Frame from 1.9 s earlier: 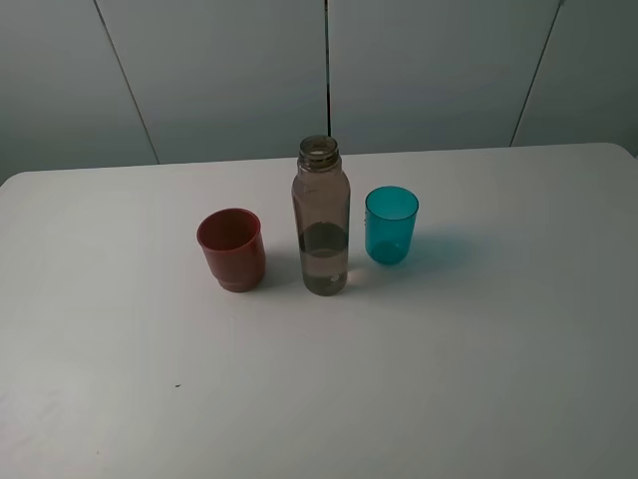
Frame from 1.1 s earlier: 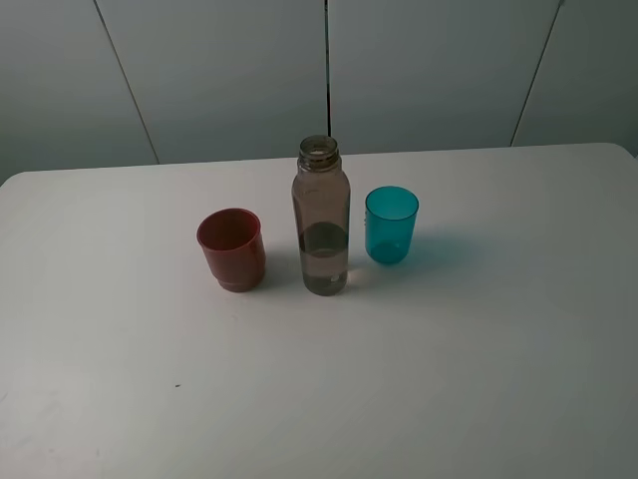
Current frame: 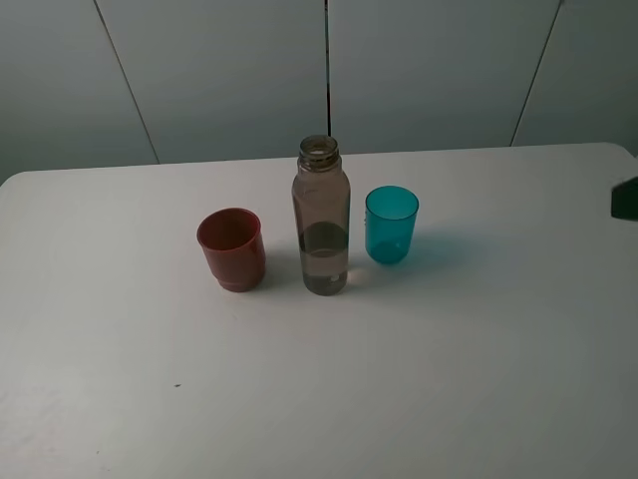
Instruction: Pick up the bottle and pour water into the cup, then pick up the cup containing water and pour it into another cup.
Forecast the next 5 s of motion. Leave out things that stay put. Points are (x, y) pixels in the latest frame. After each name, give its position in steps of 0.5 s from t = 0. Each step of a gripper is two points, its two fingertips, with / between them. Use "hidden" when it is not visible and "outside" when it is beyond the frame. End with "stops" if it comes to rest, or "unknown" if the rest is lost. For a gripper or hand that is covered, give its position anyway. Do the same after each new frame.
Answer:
black robot gripper: (612, 204)/(614, 198) (398, 140)/(416, 125) (310, 243)/(384, 202) (316, 260)/(384, 211) (301, 256)/(371, 218) (287, 249)/(359, 222) (288, 239)/(358, 214) (283, 227)/(351, 204) (279, 221)/(345, 200) (285, 220)/(343, 201) (289, 220)/(341, 202)

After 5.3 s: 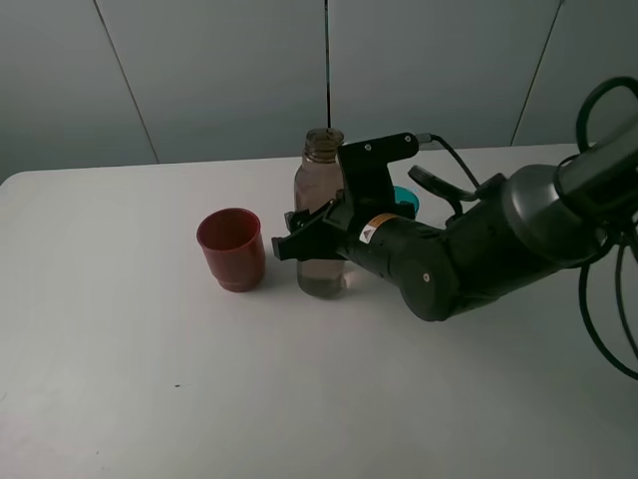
smoky transparent bottle: (322, 215) (343, 181) (475, 166) (497, 171) (495, 161) (492, 150) (492, 146) (474, 143) (470, 140) (470, 136) (471, 132)
black robot gripper: (288, 222)/(341, 203) (314, 184)/(370, 165) (446, 180)/(503, 156) (460, 193)/(513, 156) (462, 186)/(499, 138) (464, 178)/(483, 119) (469, 175)/(480, 115) (463, 177)/(463, 115) (466, 173)/(457, 113) (471, 168)/(455, 110) (476, 163)/(454, 107)

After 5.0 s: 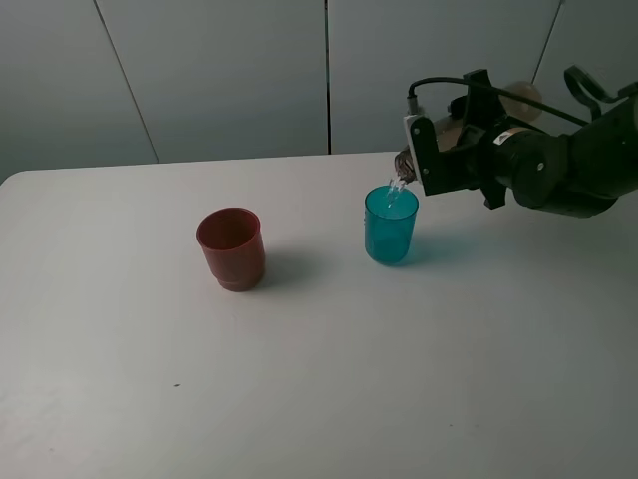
smoky transparent bottle: (471, 132) (473, 124) (476, 118) (472, 116) (466, 113) (460, 112) (458, 112) (454, 112) (453, 112) (460, 103) (470, 89)
black robot gripper: (476, 163)/(454, 107) (478, 155)/(456, 100) (480, 148)/(459, 93) (478, 146)/(454, 93) (474, 141)/(445, 93) (470, 140)/(437, 92) (469, 139)/(435, 92) (466, 139)/(430, 93) (465, 138)/(428, 93) (456, 122)/(451, 87) (443, 99)/(485, 79)

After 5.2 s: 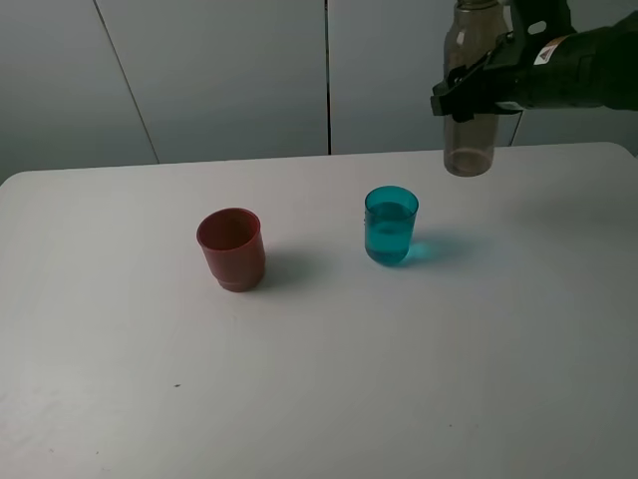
smoky transparent bottle: (474, 85) (492, 81) (486, 105) (474, 133) (466, 152) stops
black robot gripper: (439, 92)/(495, 77) (457, 92)/(514, 80) (453, 114)/(507, 103) (443, 140)/(496, 128) (429, 160)/(490, 144) (424, 160)/(498, 139) (426, 156)/(503, 132) (429, 151)/(507, 124) (417, 165)/(498, 133) (392, 219)/(462, 179) (370, 262)/(431, 219)

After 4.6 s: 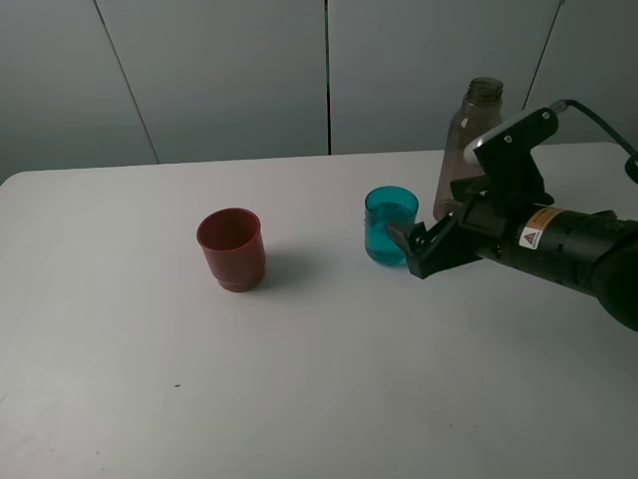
teal transparent cup: (391, 226) (391, 226) (391, 226) (391, 226) (391, 226) (391, 226) (390, 224) (391, 221) (386, 209) (380, 196) (371, 181)
black robot gripper: (387, 231)/(455, 189) (367, 268)/(427, 224) (373, 255)/(435, 222) (371, 247)/(432, 219) (363, 242)/(423, 214) (356, 234)/(417, 210) (348, 225)/(411, 202) (357, 222)/(412, 204) (351, 213)/(407, 193) (345, 204)/(402, 180) (332, 193)/(393, 164)

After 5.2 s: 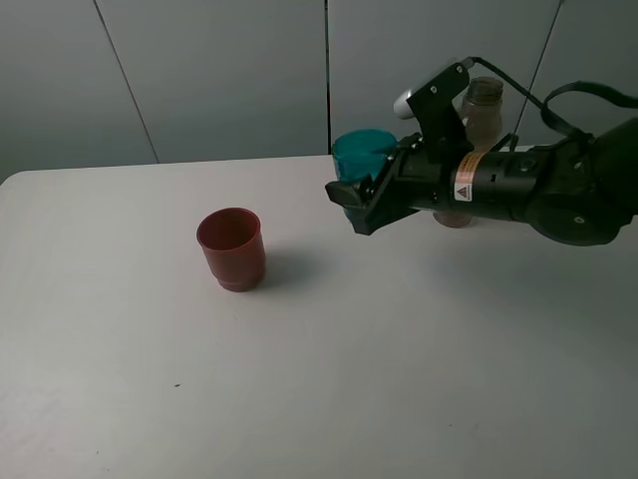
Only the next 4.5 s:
teal transparent cup: (367, 176) (335, 159) (322, 162) (305, 178) (284, 195) (278, 198) (280, 197) (284, 196) (287, 193) (290, 191)
black robot gripper: (327, 189)/(390, 159) (299, 173)/(358, 135) (289, 178)/(342, 138) (273, 194)/(322, 154) (253, 210)/(301, 169) (246, 213)/(292, 172) (248, 212)/(289, 171) (253, 212)/(288, 168) (259, 213)/(287, 165) (264, 214)/(286, 163)

